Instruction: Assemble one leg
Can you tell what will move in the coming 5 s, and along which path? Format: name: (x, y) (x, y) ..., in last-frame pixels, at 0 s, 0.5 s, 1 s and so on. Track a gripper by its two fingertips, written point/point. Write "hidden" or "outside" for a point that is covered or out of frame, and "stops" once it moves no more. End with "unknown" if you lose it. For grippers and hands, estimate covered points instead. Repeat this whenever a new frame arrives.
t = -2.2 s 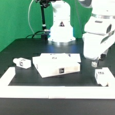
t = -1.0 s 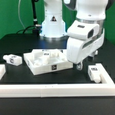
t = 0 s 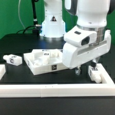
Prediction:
white table leg: (95, 74) (94, 75) (86, 77) (85, 77) (85, 77) (85, 75) (84, 66) (85, 55) (83, 55) (83, 57) (84, 58)
gripper: (81, 74)/(93, 67) (81, 75)/(93, 68) (72, 77)/(85, 70) (74, 74)/(88, 69) (76, 78)/(90, 72) (80, 78)/(88, 74) (77, 60)/(82, 58) (80, 56)/(85, 55) (79, 53)/(84, 52) (79, 57)/(84, 55) (79, 58)/(88, 54)

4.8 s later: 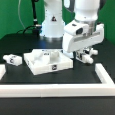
white table leg: (13, 60) (13, 60) (13, 60) (13, 60) (13, 60) (13, 60) (13, 60) (11, 60) (8, 61) stops
white table leg: (46, 58) (46, 58) (46, 58) (46, 58) (46, 58) (46, 58) (46, 58) (45, 57) (44, 57) (50, 60) (54, 62)
white square tabletop: (47, 61) (47, 61) (47, 61) (47, 61) (47, 61) (47, 61) (47, 61) (46, 61) (45, 60) (51, 64) (55, 66)
gripper: (81, 57)/(86, 55) (74, 53)/(84, 49) (65, 51)/(76, 46) (60, 51)/(72, 47) (41, 55)/(54, 50) (33, 58)/(47, 52) (21, 65)/(35, 59) (24, 64)/(32, 61) (27, 63)/(28, 63) (32, 64)/(33, 64) (32, 65)/(33, 65)

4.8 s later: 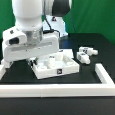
white table leg: (52, 61) (57, 65) (69, 69) (73, 71) (73, 71) (77, 72) stops
white square tabletop: (53, 65) (58, 69) (69, 74) (75, 76) (75, 76) (78, 76) stops
gripper: (32, 65)/(33, 65) (34, 68)/(36, 68) (45, 72)/(46, 72) (50, 75)/(52, 75) (51, 75)/(52, 75) (53, 75)/(55, 75) (49, 75)/(58, 75) (30, 63)/(49, 63) (26, 64)/(45, 63) (6, 64)/(24, 65) (6, 64)/(24, 64)

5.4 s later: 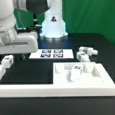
white table leg: (7, 61) (7, 61) (7, 61) (7, 61) (7, 61) (8, 61) (9, 61) (10, 56) (8, 51) (15, 51) (19, 53)
gripper: (2, 60)/(19, 59) (2, 60)/(19, 59) (4, 61)/(20, 60) outside/(6, 57) outside/(12, 59) (1, 62)/(17, 63) (4, 62)/(13, 63) (7, 54)/(14, 54) (2, 51)/(10, 51) (16, 46)/(25, 46) (18, 46)/(28, 47)

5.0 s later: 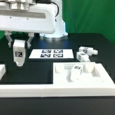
white table leg: (19, 53) (51, 52) (75, 53) (92, 55) (90, 55) (94, 61) (98, 65) (99, 67) stops
gripper: (18, 46)/(28, 47) (62, 46)/(72, 46) (68, 45)/(78, 45) (92, 49)/(102, 48) (84, 49)/(94, 49) (90, 54)/(100, 53) (95, 59)/(104, 59) (95, 61)/(104, 61) (95, 62)/(104, 61) (88, 63)/(107, 62) (90, 63)/(112, 62)

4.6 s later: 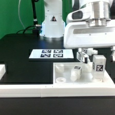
white table leg: (99, 68) (98, 68) (98, 68) (98, 68) (97, 68) (96, 68) (96, 68) (96, 69) (97, 69) (97, 69) (96, 69)
gripper: (89, 63)/(110, 62) (88, 64)/(111, 63) (94, 64)/(104, 64) (92, 64)/(100, 65) (92, 63)/(95, 66) (89, 62)/(105, 66) (88, 63)/(110, 64) (91, 64)/(107, 64) (95, 63)/(103, 65) (99, 63)/(102, 66) (92, 62)/(110, 65)

